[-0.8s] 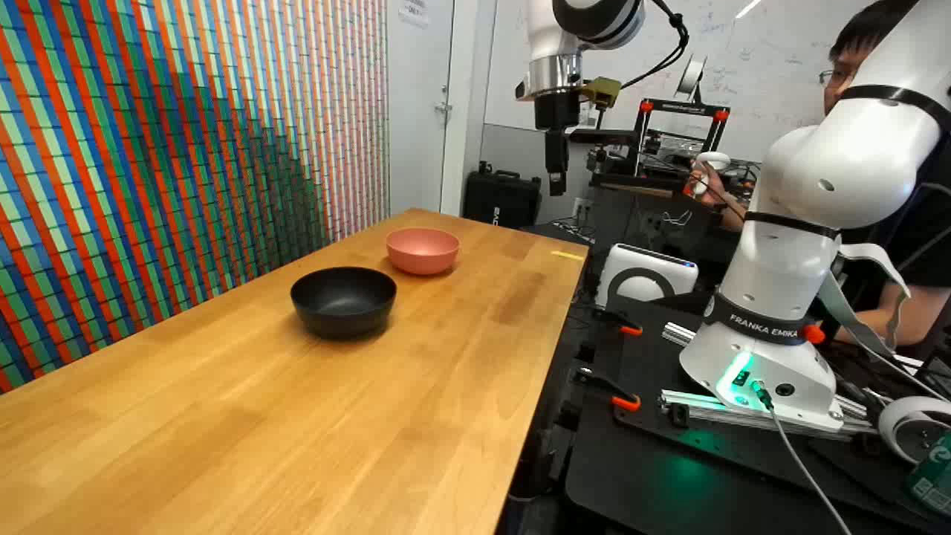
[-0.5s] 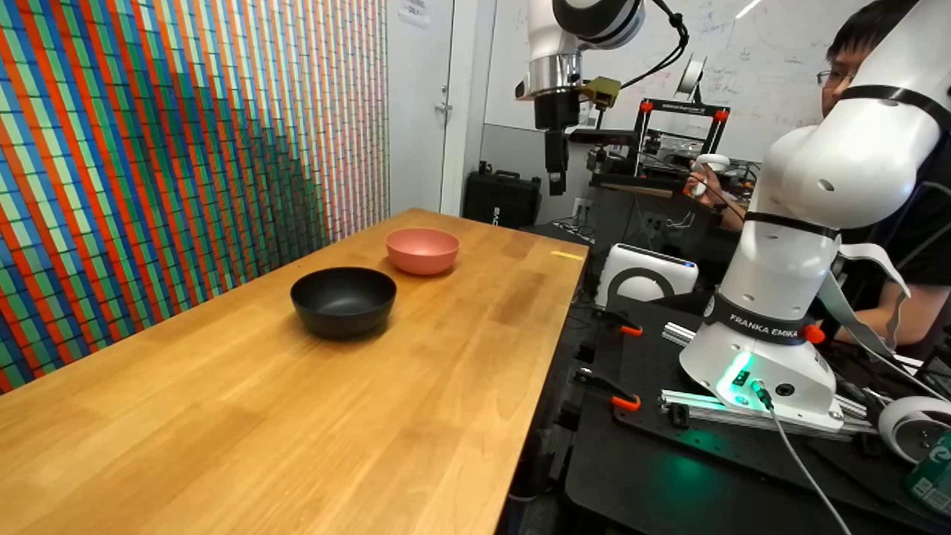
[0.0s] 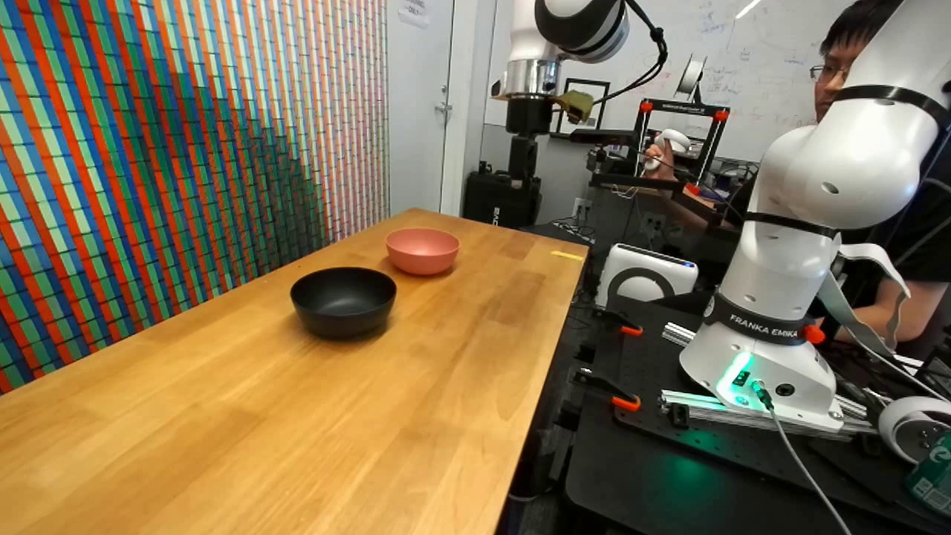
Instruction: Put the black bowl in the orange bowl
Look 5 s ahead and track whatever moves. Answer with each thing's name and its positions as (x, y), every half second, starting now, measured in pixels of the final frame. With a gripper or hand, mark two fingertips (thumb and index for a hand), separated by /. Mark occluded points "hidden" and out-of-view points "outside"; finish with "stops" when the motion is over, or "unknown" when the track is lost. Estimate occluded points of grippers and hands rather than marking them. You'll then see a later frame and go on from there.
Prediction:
black bowl: (343, 302) (343, 302) (343, 302) (343, 302) (340, 302) (334, 304) (344, 287) (367, 254) (390, 221) (405, 208) (415, 207)
human hand: (664, 141)/(648, 152) (627, 145)/(613, 155) (602, 145)/(591, 154) (595, 145)/(583, 154) (596, 145)/(584, 153) (602, 143)/(589, 151) (616, 138)/(603, 147) (638, 130)/(626, 140) (660, 122)/(648, 133) (669, 126)/(657, 137) (670, 138)/(658, 147)
gripper: (522, 199)/(515, 204) (454, 228)/(443, 239) (405, 249)/(389, 267) (381, 263)/(361, 283) (375, 290)/(361, 305) (359, 287)/(356, 290) (355, 277)/(354, 278) (367, 242)/(366, 243) (400, 202)/(399, 203) (435, 187)/(434, 188) (439, 197)/(438, 197)

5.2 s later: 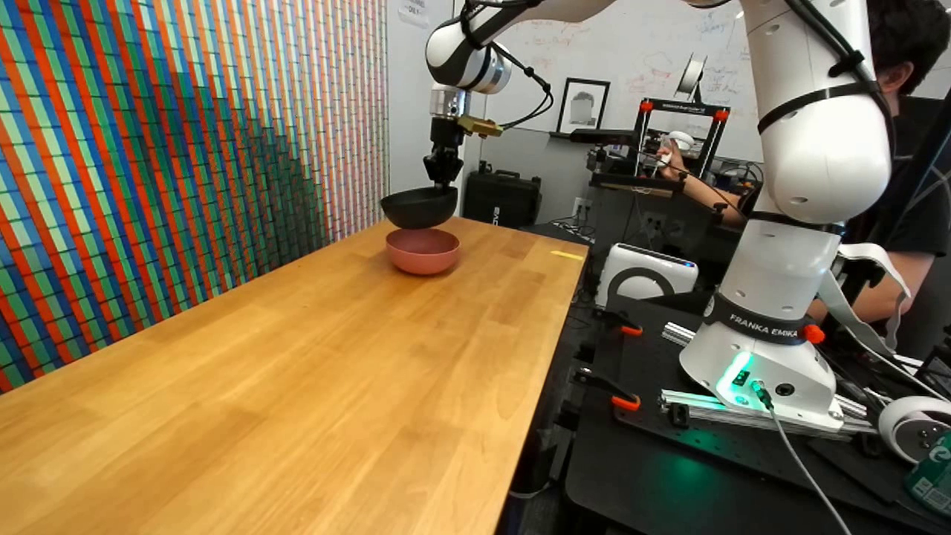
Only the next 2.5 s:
black bowl: (419, 207) (423, 221) (423, 241) stops
human hand: (670, 143)/(658, 152) (670, 140)/(658, 149) (662, 125)/(650, 136) (653, 105)/(639, 116) (659, 97)/(643, 107) (663, 92)/(646, 101)
gripper: (442, 200)/(441, 200) (445, 200)/(441, 201) (449, 192)/(435, 195) (427, 193)/(412, 195) (405, 176)/(393, 184) (402, 163)/(391, 172)

